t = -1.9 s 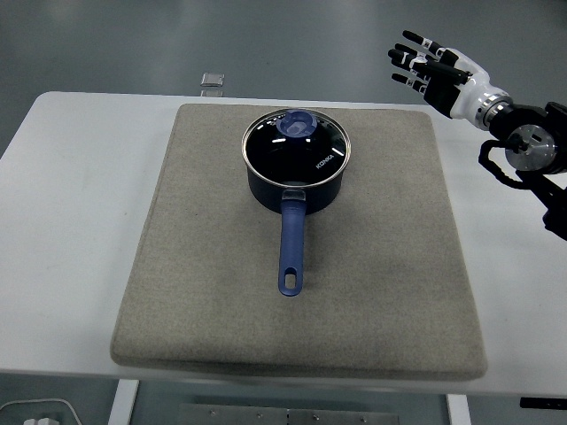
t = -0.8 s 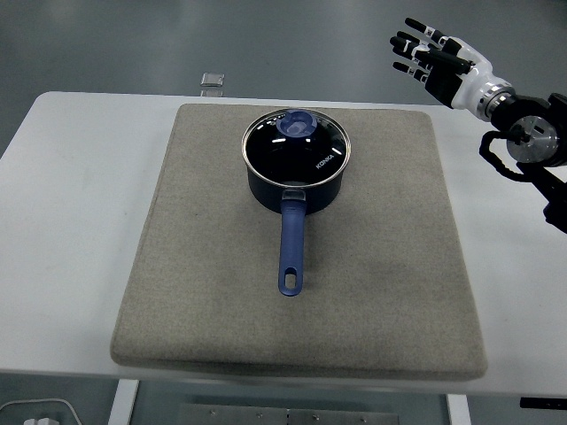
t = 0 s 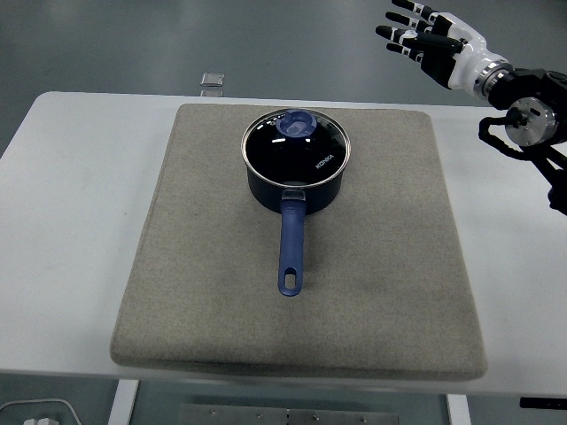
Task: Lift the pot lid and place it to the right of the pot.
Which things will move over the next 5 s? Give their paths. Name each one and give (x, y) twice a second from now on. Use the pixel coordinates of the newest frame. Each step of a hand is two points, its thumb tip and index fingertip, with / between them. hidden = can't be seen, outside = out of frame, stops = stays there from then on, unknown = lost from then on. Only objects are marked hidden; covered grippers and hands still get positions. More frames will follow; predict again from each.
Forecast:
white and black robot hand: (377, 30)/(392, 1) (333, 47)/(343, 0) (319, 99)/(309, 42) (316, 130)/(282, 75) (316, 139)/(267, 94) (315, 143)/(261, 105) (315, 143)/(264, 108) (315, 143)/(269, 114) (311, 145)/(270, 117) stops

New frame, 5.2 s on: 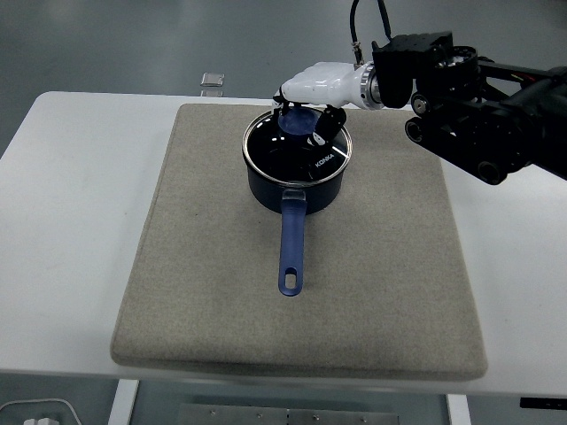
glass pot lid with blue knob: (297, 145) (295, 142) (294, 140) (294, 139) (295, 134) (307, 119) (345, 110) (377, 116) (394, 124) (405, 131) (411, 142)
white and black robot hand: (310, 143)/(274, 118) (309, 139)/(274, 113) (308, 138)/(274, 113) (308, 138)/(274, 112) (308, 132)/(276, 109) (318, 117)/(289, 101) (352, 108)/(328, 94) (383, 114)/(362, 101) (399, 122)/(379, 109) (411, 129)/(391, 115) (416, 140)/(397, 127)

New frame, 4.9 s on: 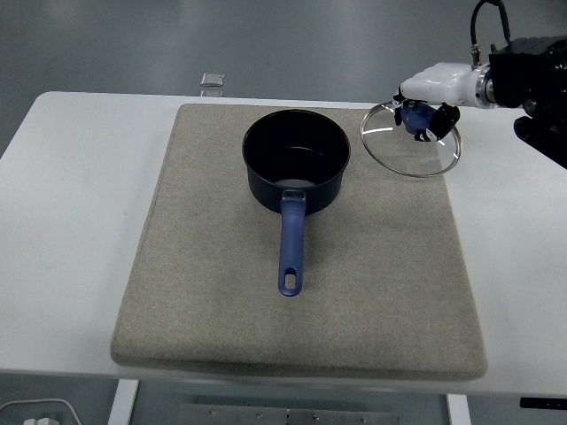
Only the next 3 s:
glass pot lid with blue knob: (411, 139) (412, 153) (405, 166) stops
white and black robot hand: (416, 137)/(398, 124) (416, 152)/(396, 137) (411, 164)/(385, 141) (403, 155)/(370, 120) (354, 122)/(330, 76) (360, 50)/(360, 2) (369, 50)/(377, 21)

